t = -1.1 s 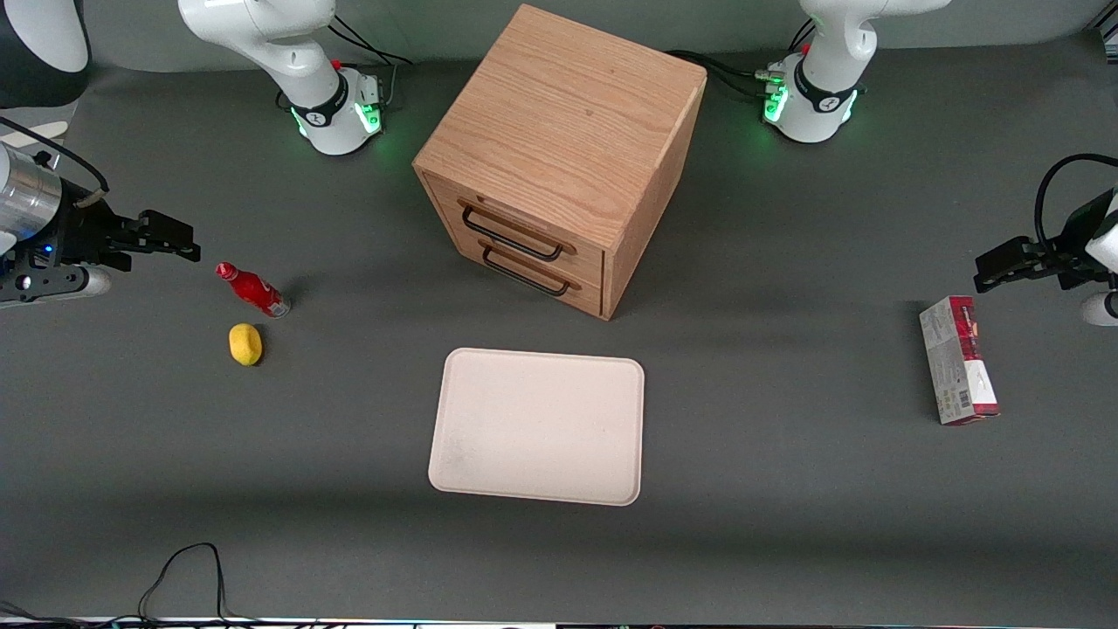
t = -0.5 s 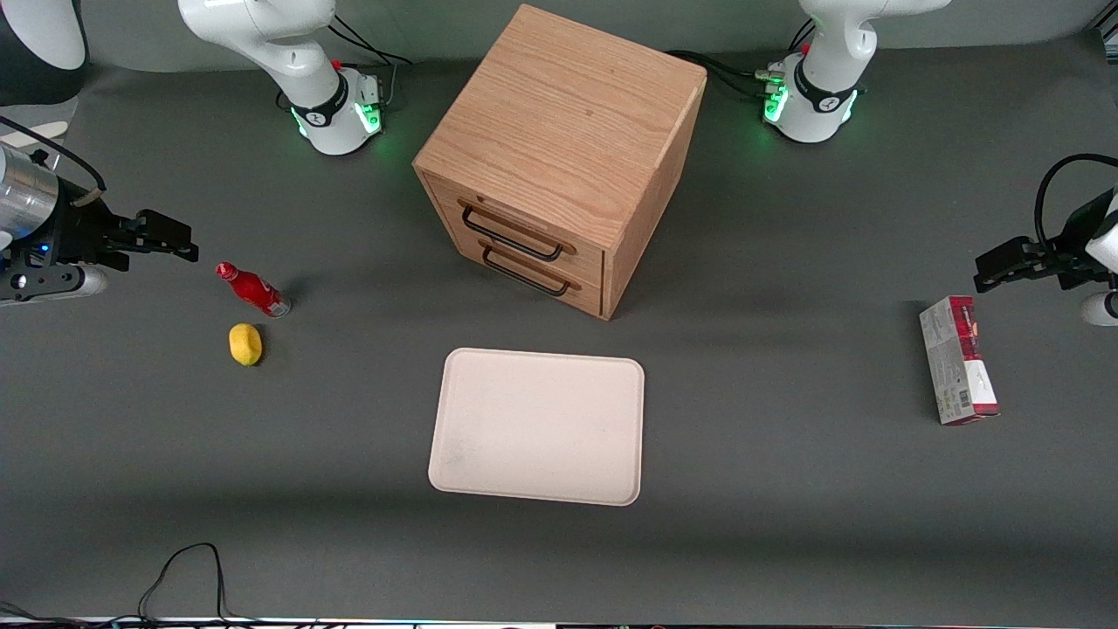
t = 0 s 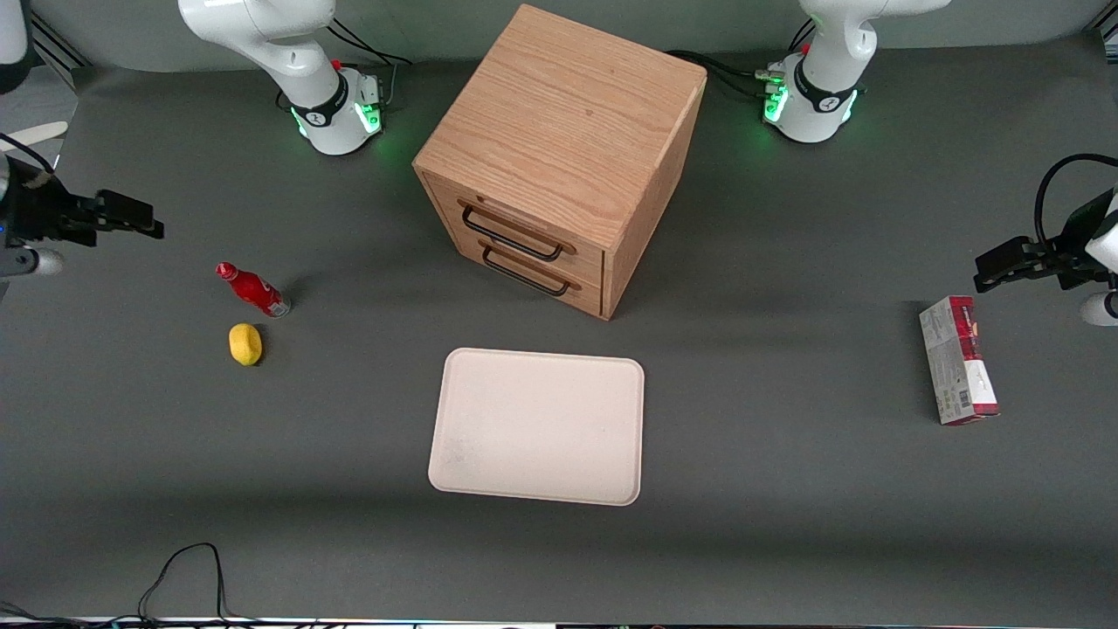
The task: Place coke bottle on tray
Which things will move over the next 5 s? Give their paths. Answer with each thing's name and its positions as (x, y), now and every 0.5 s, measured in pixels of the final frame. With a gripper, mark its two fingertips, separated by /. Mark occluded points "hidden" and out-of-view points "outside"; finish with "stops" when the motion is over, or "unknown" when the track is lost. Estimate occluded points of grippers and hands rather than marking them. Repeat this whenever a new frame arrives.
red coke bottle: (255, 290) (255, 290) (255, 290) (255, 290) (255, 290) (255, 290) (255, 290) (249, 290) (169, 273) (157, 296) (260, 376)
gripper: (97, 238)/(159, 231) (88, 191)/(148, 184) (118, 215)/(174, 208) (186, 268)/(235, 262) (203, 274)/(250, 269) (205, 274)/(249, 269) (222, 275)/(238, 273) (219, 275)/(234, 273) (117, 251)/(137, 250) (96, 280)/(118, 279) (223, 358)/(243, 362)

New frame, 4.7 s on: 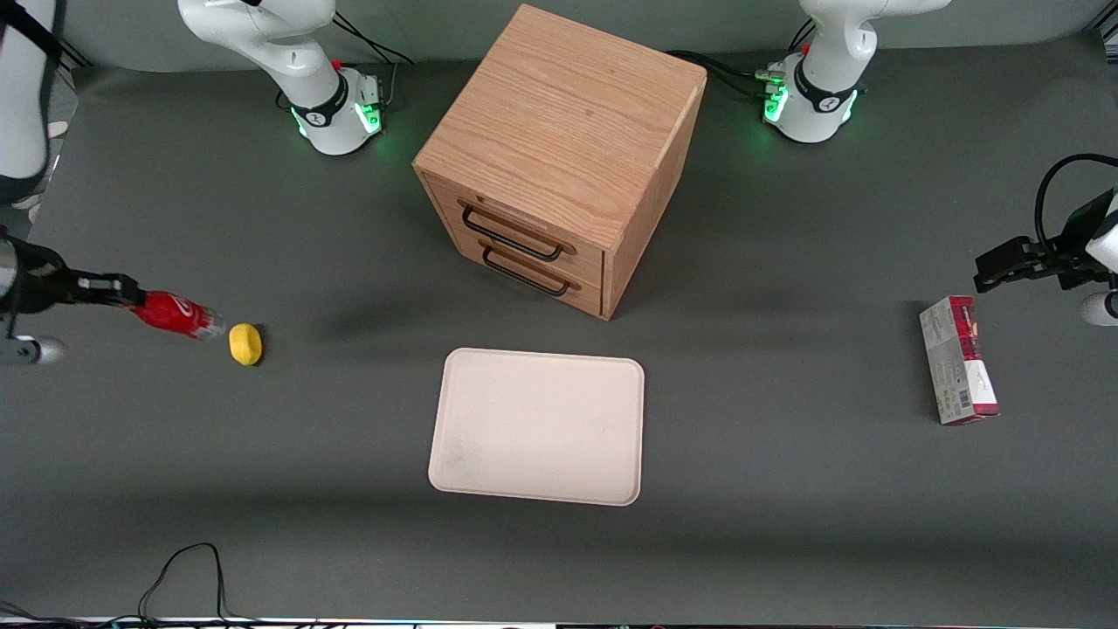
red coke bottle: (173, 313) (319, 420) (370, 442) (415, 459) (440, 462) (447, 458) stops
gripper: (125, 300)/(146, 300) (289, 406)/(307, 413) (362, 442)/(377, 452) (396, 447)/(411, 457) (416, 442)/(430, 452) (424, 439)/(438, 449) (416, 430)/(452, 455) (412, 427)/(454, 457) (399, 422)/(443, 452) (294, 354)/(351, 369) (160, 242)/(225, 236)

